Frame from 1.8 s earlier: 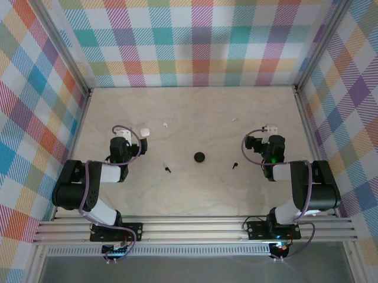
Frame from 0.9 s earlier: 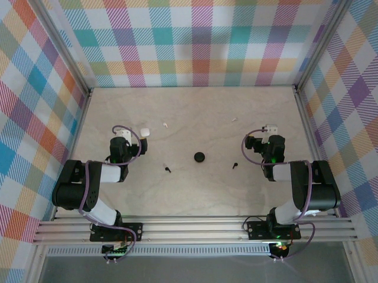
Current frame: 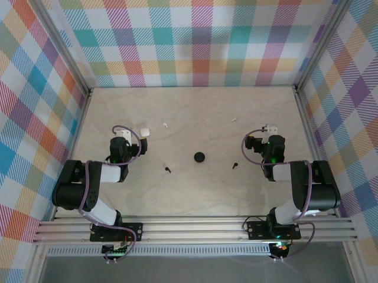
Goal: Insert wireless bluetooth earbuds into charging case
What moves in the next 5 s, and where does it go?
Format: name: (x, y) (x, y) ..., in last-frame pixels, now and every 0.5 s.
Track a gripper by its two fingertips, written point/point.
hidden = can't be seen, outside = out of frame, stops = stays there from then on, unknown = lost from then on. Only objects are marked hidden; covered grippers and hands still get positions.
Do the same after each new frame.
round black charging case: (200, 157) (200, 157) (200, 157) hidden hidden (199, 155) (195, 149) (190, 140) (187, 141) (184, 141) (183, 142)
robot's left gripper: (122, 139)/(142, 139) (117, 132)/(137, 129) (145, 147)/(163, 144) (158, 160)/(176, 156) (157, 159)/(175, 155) (157, 156)/(175, 153) (163, 141)/(177, 142) (181, 140)/(188, 141) (186, 142)/(188, 142) (182, 143)/(184, 144) (180, 140)/(181, 142)
robot's right gripper: (252, 135)/(272, 135) (252, 117)/(272, 119) (202, 148)/(215, 141) (198, 161)/(211, 152) (197, 162)/(207, 153) (200, 162)/(206, 156) (193, 149)/(198, 142) (187, 147)/(191, 138) (187, 149)/(191, 140) (188, 151)/(195, 135) (195, 144)/(196, 137)

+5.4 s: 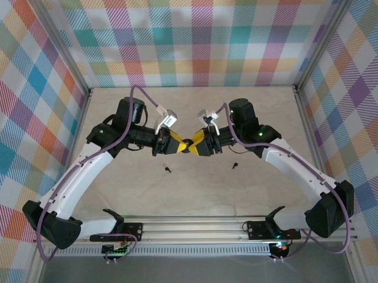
round black charging case: (186, 146) (186, 144) (187, 127) (187, 122) (185, 124) (184, 123) (184, 122) (184, 125) (183, 131) (180, 138) (176, 145)
robot's left gripper: (183, 144)/(184, 146) (182, 135)/(186, 145) (177, 127)/(185, 133) (182, 128)/(185, 130) (180, 124)/(182, 127) (181, 123)/(182, 125) (184, 124)/(185, 126) (183, 128)/(183, 128) (183, 135)/(184, 136) (179, 141)/(180, 143) (174, 148)/(176, 150)
robot's right gripper: (190, 149)/(190, 143) (189, 145)/(190, 142) (190, 129)/(191, 127) (190, 125)/(191, 123) (188, 126)/(188, 125) (188, 125)/(188, 124) (187, 125)/(187, 124) (187, 128)/(190, 124) (186, 127)/(190, 123) (186, 127)/(191, 124) (212, 132)/(220, 132)

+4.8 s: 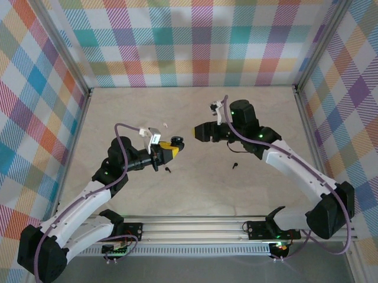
round black charging case: (177, 144) (175, 146) (174, 150) stops
robot's left gripper: (176, 146)/(177, 148) (174, 148)/(175, 150) (172, 152)/(173, 154) (172, 152)/(173, 154) (172, 153)/(173, 155) stops
robot's right gripper: (194, 131)/(202, 128) (236, 151)/(243, 153) (239, 167)/(243, 168) (236, 165)/(241, 166) (235, 165)/(240, 167) (233, 165)/(238, 167) (229, 164)/(235, 166) (231, 162)/(236, 164) (232, 168)/(236, 169) (232, 165)/(238, 167) (230, 160)/(236, 161)

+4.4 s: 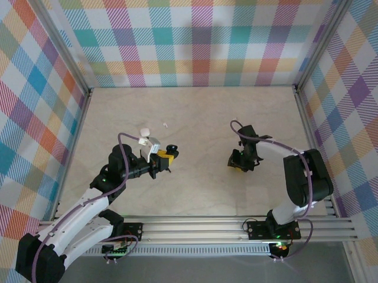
round black charging case: (172, 152) (171, 152) (171, 152) (171, 152) (170, 152) (171, 151) (174, 148) (178, 144) (180, 137) stops
black earbud: hidden hidden hidden (231, 159) (231, 158) (229, 155) (224, 152) (217, 147) (208, 129) (193, 130) (185, 134)
robot's left gripper: (171, 154)/(172, 156) (170, 155)/(171, 156) (169, 154)/(171, 156) (169, 154)/(171, 156) (169, 154)/(171, 156) (168, 155)/(170, 156) (170, 150)/(172, 152) (178, 146)/(179, 147) (179, 138)/(180, 139) (177, 138)/(178, 140) (176, 140)/(177, 142)
robot's right gripper: (232, 166)/(238, 168) (230, 160)/(236, 162) (228, 157)/(235, 159) (231, 157)/(235, 158) (232, 157)/(234, 157) (232, 152)/(233, 152) (231, 144)/(231, 144) (218, 144)/(218, 144) (211, 123)/(211, 123) (195, 124)/(195, 124) (186, 130)/(186, 130)

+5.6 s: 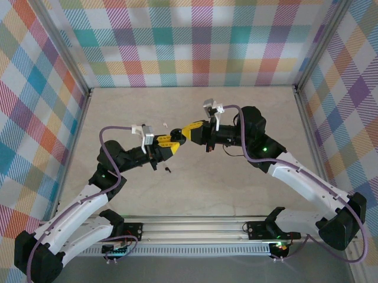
round black charging case: (178, 137) (177, 137) (177, 136) (176, 136) (172, 137) (167, 139) (164, 141) (164, 144) (153, 149) (148, 152) (148, 152)
robot's left gripper: (177, 140)/(177, 142) (176, 140)/(177, 142) (175, 139)/(176, 141) (175, 138)/(176, 140) (175, 138)/(176, 140) (173, 140)/(174, 142) (162, 145)/(163, 147) (162, 148)/(164, 149) (151, 153)/(153, 155) (147, 155)/(149, 157) (147, 156)/(149, 157)
robot's right gripper: (184, 130)/(184, 130) (182, 130)/(182, 129) (182, 130)/(182, 130) (182, 131)/(182, 130) (183, 134)/(186, 130) (192, 117)/(198, 114) (203, 132)/(209, 131) (188, 143)/(193, 143) (170, 156)/(176, 155) (164, 166)/(169, 163) (164, 169)/(169, 166)

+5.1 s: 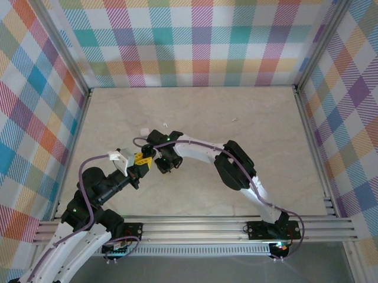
round black charging case: (148, 152) (148, 152) (151, 152) (155, 151) (161, 147) (160, 146) (162, 147) (163, 148) stops
black earbud: (168, 170) hidden hidden (200, 165) (201, 166) (201, 166) (201, 166) (201, 166) (201, 165) (201, 162) (201, 159)
robot's left gripper: (147, 156)/(149, 157) (147, 156)/(149, 157) (147, 156)/(149, 157) (154, 155)/(156, 156) (160, 150)/(161, 151) (159, 150)/(161, 151) (167, 147)/(169, 149) (163, 151)/(164, 153) (162, 153)/(164, 155) stops
robot's right gripper: (164, 170)/(168, 166) (167, 170)/(169, 168) (187, 166)/(188, 165) (199, 166)/(204, 163) (198, 158)/(206, 156) (198, 160)/(204, 158) (199, 159)/(205, 156) (198, 164)/(204, 162) stops

